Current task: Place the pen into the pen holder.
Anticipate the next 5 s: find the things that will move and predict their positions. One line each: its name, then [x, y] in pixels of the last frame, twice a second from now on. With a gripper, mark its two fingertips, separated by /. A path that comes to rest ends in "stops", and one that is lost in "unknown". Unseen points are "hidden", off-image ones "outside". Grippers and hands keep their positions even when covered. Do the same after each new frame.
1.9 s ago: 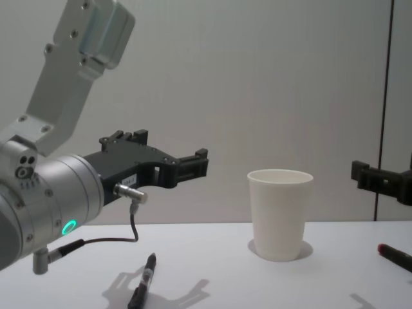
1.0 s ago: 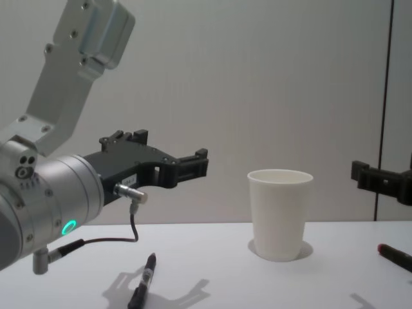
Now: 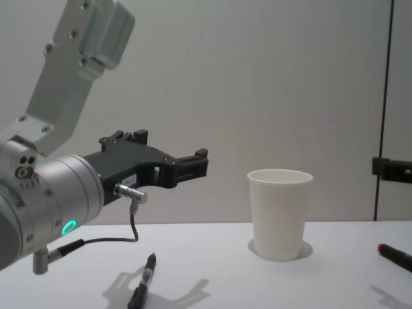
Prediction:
right gripper: [377, 166]/[411, 155] [385, 183]/[411, 171] [387, 202]/[411, 188] [381, 218]/[411, 203] [372, 234]/[411, 218] [368, 247]/[411, 230] [365, 252]/[411, 234] [365, 252]/[411, 235] [366, 252]/[411, 236] [369, 254]/[410, 240] [374, 255]/[409, 243]

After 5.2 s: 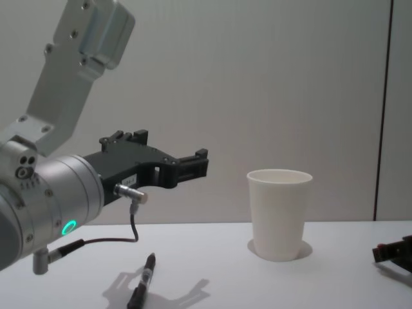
black marker with red ends: [408, 263] [407, 263] [406, 265] [406, 265] [406, 265] [406, 265] [407, 255] [408, 219] [409, 171] [371, 122] [327, 85]
right gripper: [377, 255]/[409, 243] [386, 254]/[408, 245] [392, 254]/[407, 246] [393, 254]/[407, 246] [393, 254]/[407, 246] [393, 254]/[407, 246] [392, 244]/[407, 237] [390, 206]/[406, 200] [388, 155]/[404, 150] [349, 100]/[365, 96] [305, 58]/[320, 54]

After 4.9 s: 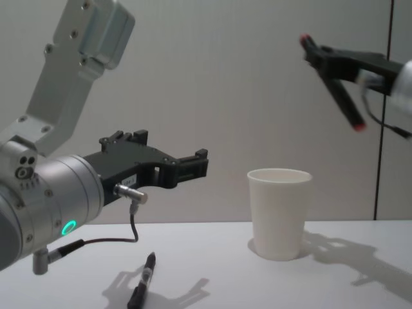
black marker with red ends: [332, 83] [307, 91] [281, 100] [262, 109] [267, 125] [268, 135] [274, 144] [282, 168] [289, 196] stops
white paper cup: [279, 214] [279, 214] [279, 214] [279, 214] [279, 214] [279, 214] [280, 214] [284, 215] [288, 215] stops
right gripper: [310, 57]/[326, 52] [285, 66]/[299, 61] [259, 75]/[273, 71] [239, 86]/[253, 81] [245, 101]/[258, 97] [245, 111]/[258, 107] [251, 120]/[265, 115] [250, 125]/[274, 116] [245, 129]/[283, 116] [272, 112]/[313, 99] [298, 94]/[343, 82]

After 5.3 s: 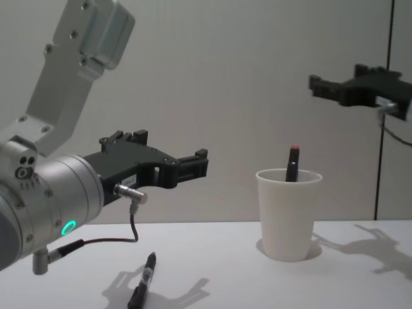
left gripper: [142, 137]/[203, 160] [142, 137]/[203, 160] [141, 137]/[202, 161] [135, 142]/[195, 167] [133, 165]/[191, 191] [135, 199]/[192, 226] [129, 221]/[186, 246] [117, 236]/[176, 257] [104, 251]/[166, 268] [101, 263]/[162, 281] [102, 273]/[163, 293]
right gripper: [313, 83]/[360, 71] [351, 119]/[395, 112] [374, 169]/[410, 160] [384, 206]/[411, 193] [388, 218]/[411, 204] [389, 222]/[411, 208] stops

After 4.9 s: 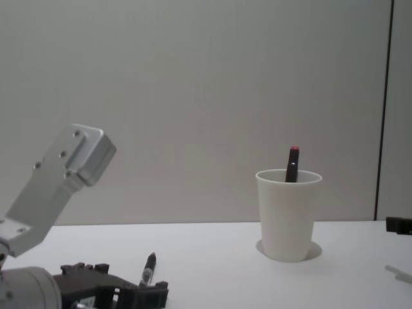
left gripper: [102, 272]/[163, 292] [102, 277]/[162, 297] [107, 281]/[162, 299] [112, 283]/[159, 298] [116, 285]/[156, 298] [120, 286]/[153, 298] [122, 286]/[151, 297] [124, 287]/[148, 296] [126, 288]/[143, 295] stops

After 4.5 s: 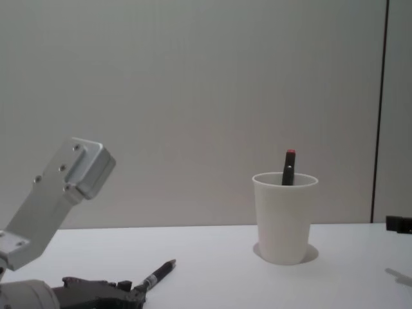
black marker with red ends: [285, 202] [286, 202] [287, 202] [287, 202] [287, 202] [288, 201] [291, 197] [293, 196] [290, 198] stops
black ballpoint pen: [144, 286] [144, 286] [144, 286] [144, 286] [144, 286] [146, 283] [153, 267] [153, 238] [142, 191] [148, 151] [178, 133]
white paper cup: [285, 218] [285, 218] [286, 218] [286, 218] [286, 218] [287, 217] [291, 213] [292, 212] [290, 215] stops
left gripper: [126, 288]/[140, 295] [126, 288]/[140, 295] [126, 288]/[140, 295] [126, 288]/[140, 295] [126, 288]/[140, 295] [128, 285]/[142, 291] [136, 267]/[150, 274] [136, 239]/[151, 246] [123, 193]/[139, 201] [128, 155]/[145, 163] [158, 137]/[175, 145]
right gripper: [390, 223]/[411, 209] [390, 223]/[411, 209] [390, 223]/[411, 209] [390, 223]/[411, 209] [390, 223]/[411, 209] [390, 224]/[411, 209] [390, 224]/[411, 210] [390, 224]/[411, 210] [389, 222]/[411, 209] [386, 211]/[411, 198] [386, 174]/[411, 165]

